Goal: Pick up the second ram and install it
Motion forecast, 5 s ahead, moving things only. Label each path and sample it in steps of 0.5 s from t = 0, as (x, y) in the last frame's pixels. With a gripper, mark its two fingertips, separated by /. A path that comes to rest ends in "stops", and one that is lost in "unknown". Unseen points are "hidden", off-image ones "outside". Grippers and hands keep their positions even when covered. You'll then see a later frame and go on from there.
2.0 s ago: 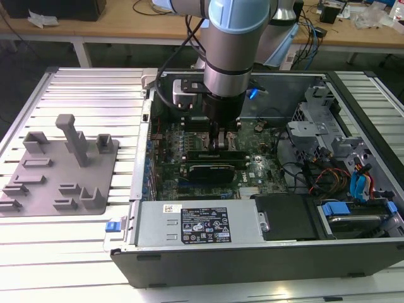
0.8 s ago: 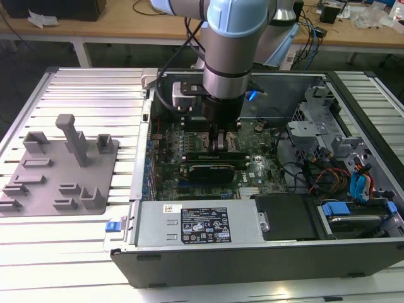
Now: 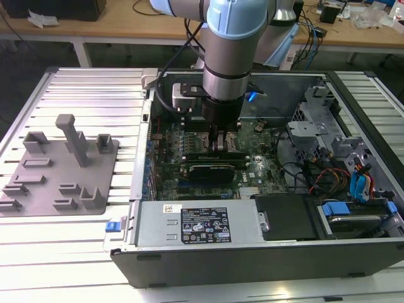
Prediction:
gripper: (207, 164)/(207, 164) (207, 164)/(207, 164) (207, 163)/(207, 166) (207, 160)/(208, 163) (208, 156)/(208, 159) (213, 156)/(213, 159) (215, 156)/(216, 159) stops

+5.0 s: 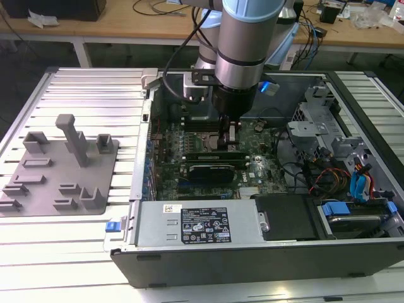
gripper: (216, 157)/(216, 157) (221, 157)/(221, 157) (232, 157)/(232, 157) (237, 157)/(237, 157) (240, 157)/(240, 157) (239, 159)/(239, 159) (239, 160)/(239, 160) (239, 162)/(239, 162) (239, 161)/(239, 161) (240, 156)/(240, 156) (240, 156)/(240, 156)

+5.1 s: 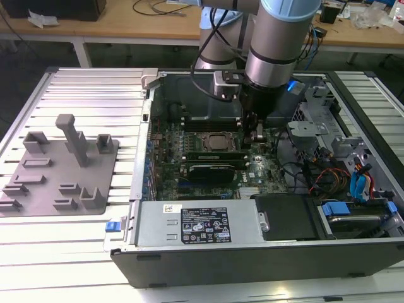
gripper: (240, 156)/(240, 156) (229, 156)/(229, 156) (214, 156)/(214, 156) (204, 156)/(204, 156) (202, 158)/(202, 158) (201, 160)/(201, 160) (200, 161)/(200, 161) (200, 162)/(200, 162) (200, 159)/(200, 159) (201, 154)/(201, 154) (213, 154)/(213, 154)

